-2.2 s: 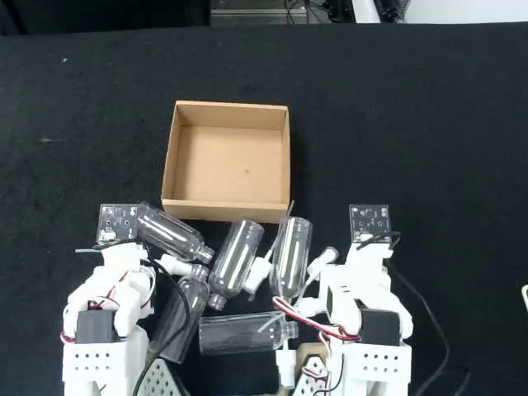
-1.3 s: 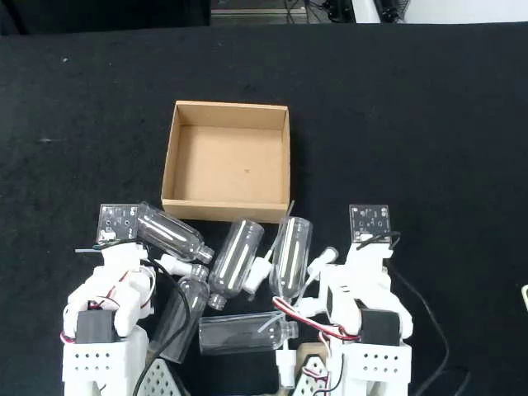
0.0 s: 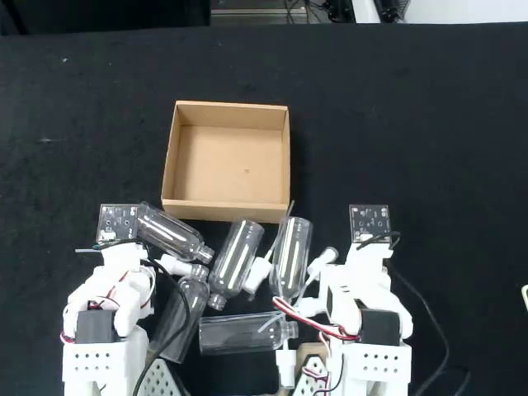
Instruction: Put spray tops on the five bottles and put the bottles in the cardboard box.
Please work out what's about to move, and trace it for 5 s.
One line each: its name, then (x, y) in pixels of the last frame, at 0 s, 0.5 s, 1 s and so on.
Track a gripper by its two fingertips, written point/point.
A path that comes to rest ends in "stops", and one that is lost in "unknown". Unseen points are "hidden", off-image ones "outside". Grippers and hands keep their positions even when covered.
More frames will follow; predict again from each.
clear plastic bottle: (181, 315) (181, 315) (181, 315) (183, 316) (189, 318) (189, 318) (188, 311) (163, 275) (106, 216) (69, 247) (33, 278)
left gripper: (122, 279)/(130, 279) (89, 264)/(99, 266) (97, 246)/(127, 249) (149, 287)/(184, 298) (173, 300)/(212, 307) (171, 306)/(214, 312) (173, 299)/(211, 306) (150, 263)/(186, 272) (90, 208)/(126, 216) (55, 237)/(90, 241) (19, 266)/(54, 265)
right gripper: (342, 267)/(350, 267) (345, 228)/(353, 226) (353, 222)/(361, 219) (371, 208)/(382, 207) (361, 212)/(370, 209) (361, 211)/(370, 209) (362, 210)/(371, 207) (363, 208)/(372, 205) (361, 208)/(370, 205) (341, 218)/(353, 213) (321, 228)/(335, 220)

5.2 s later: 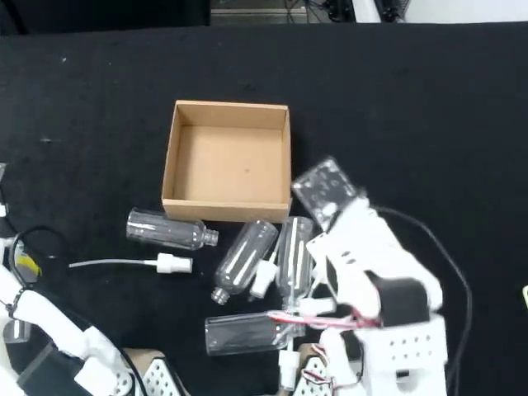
clear plastic bottle: (18, 290) (43, 252) (60, 247) (65, 245) (94, 205) (129, 169) (175, 175) (183, 182) stops
clear plastic bottle: (245, 260) (245, 260) (244, 260) (225, 258) stops
clear plastic bottle: (295, 262) (295, 262) (294, 262) (279, 262) (284, 262) (289, 262) stops
white spray top: (271, 260) (271, 260) (271, 260) (261, 254) stops
white spray top: (314, 286) (314, 286) (313, 286) (319, 289) (332, 186) (335, 78) (275, 32) (207, 47) (180, 56) (174, 58) (175, 59)
left gripper: (5, 277)/(40, 275) (27, 243)/(59, 235) (41, 237)/(73, 229) (47, 233)/(79, 224) (76, 192)/(112, 184) (110, 153)/(151, 148) (156, 152)/(202, 164) (163, 159)/(210, 172) stops
right gripper: (314, 232)/(328, 223) (318, 252)/(345, 245) (314, 260)/(343, 256) (308, 266)/(326, 262) (324, 152)/(347, 146) (330, 38)/(358, 32) (268, 1)/(300, 0) (185, 8)/(218, 2) (154, 27)/(184, 10) (148, 30)/(177, 11) (148, 30)/(177, 10)

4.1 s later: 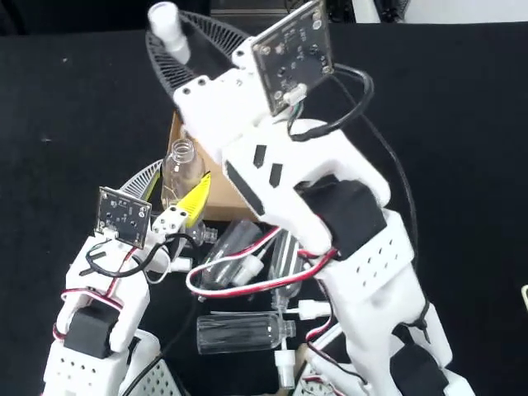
clear plastic bottle: (183, 182) (183, 182) (183, 182) (183, 183) (183, 185) (183, 183) (173, 168) (156, 145) (169, 125) (179, 110) (182, 114)
white spray top: (174, 58) (174, 59) (175, 59) (171, 84) (182, 117) (184, 141) (172, 136) (150, 111) (167, 91) (174, 82) (176, 87)
left gripper: (163, 159)/(210, 172) (163, 159)/(210, 172) (163, 159)/(210, 172) (163, 159)/(210, 173) (164, 160)/(211, 181) (164, 159)/(211, 174) (151, 143)/(199, 153) (130, 116)/(180, 121) (151, 100)/(194, 106) (158, 88)/(200, 91) (162, 92)/(200, 95)
right gripper: (148, 31)/(177, 12) (148, 30)/(177, 11) (148, 30)/(177, 10) (144, 58)/(169, 40) (163, 97)/(190, 78) (191, 110)/(226, 77) (237, 134)/(265, 108) (296, 166)/(305, 163) (315, 163)/(323, 160) (318, 163)/(327, 160) (320, 161)/(329, 159)

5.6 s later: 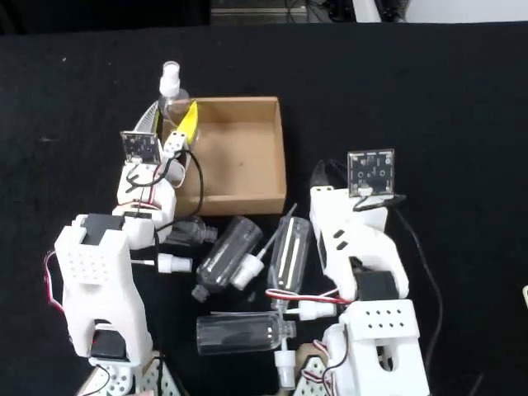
left gripper: (158, 101)/(196, 101) (157, 101)/(195, 101) (157, 101)/(198, 102) (155, 98)/(198, 99) (143, 115)/(185, 115) (126, 147)/(163, 146) (133, 165)/(168, 161) (146, 179)/(180, 173) (159, 190)/(189, 185) stops
right gripper: (320, 161)/(329, 159) (320, 161)/(329, 159) (320, 161)/(329, 159) (320, 161)/(329, 159) (320, 161)/(329, 159) (320, 161)/(329, 159) (320, 162)/(329, 161) (319, 164)/(328, 162) (319, 164)/(328, 163) (290, 169)/(310, 163) (269, 165)/(300, 163)

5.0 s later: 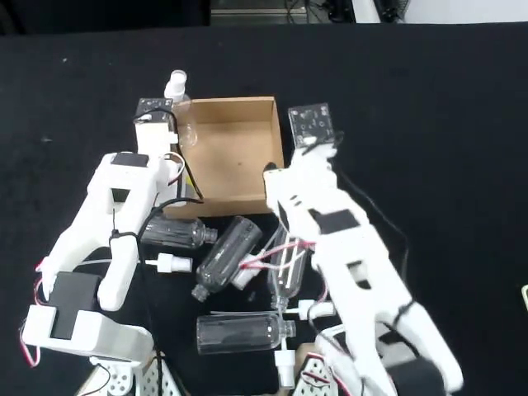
cardboard box: (223, 157) (222, 158) (220, 158) (230, 160) stops
white spray top: (176, 101) (176, 101) (176, 101) (182, 106) stops
left gripper: (160, 191)/(191, 186) (160, 191)/(190, 186) (160, 191)/(190, 186) (167, 195)/(193, 189) (171, 196)/(197, 191) (171, 196)/(197, 191) (171, 196)/(197, 191) (171, 196)/(197, 191) (170, 195)/(197, 190) (168, 186)/(198, 182) (157, 178)/(187, 180)
right gripper: (269, 165)/(300, 163) (272, 174)/(299, 171) (275, 183)/(297, 179) (289, 180)/(309, 176) (290, 183)/(309, 179) (290, 184)/(309, 180) (292, 186)/(310, 182) (292, 190)/(310, 186) (293, 190)/(311, 186) (293, 180)/(313, 176) (296, 159)/(320, 155)

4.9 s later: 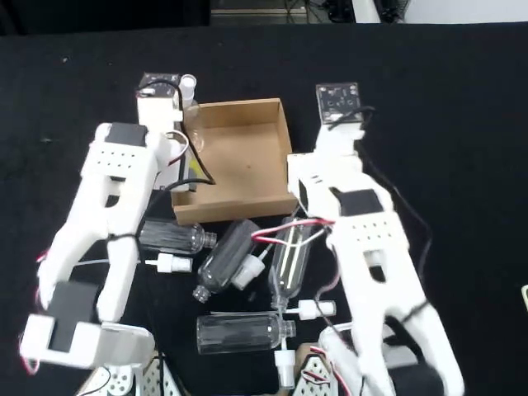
clear plastic bottle: (168, 237) (168, 237) (168, 237) (168, 237) (169, 240) (170, 243) (157, 245) (91, 240) (61, 248) (41, 260) (25, 269)
left gripper: (165, 174)/(197, 172) (132, 195)/(150, 217) (127, 217)/(128, 255) (144, 217)/(143, 254) (147, 222)/(148, 257) (147, 228)/(151, 262) (134, 234)/(140, 267) (65, 237)/(79, 271) (42, 246)/(60, 279) (30, 257)/(52, 287) (21, 266)/(45, 294)
right gripper: (295, 159)/(318, 155) (299, 160)/(323, 156) (302, 169)/(326, 165) (316, 168)/(339, 166) stops

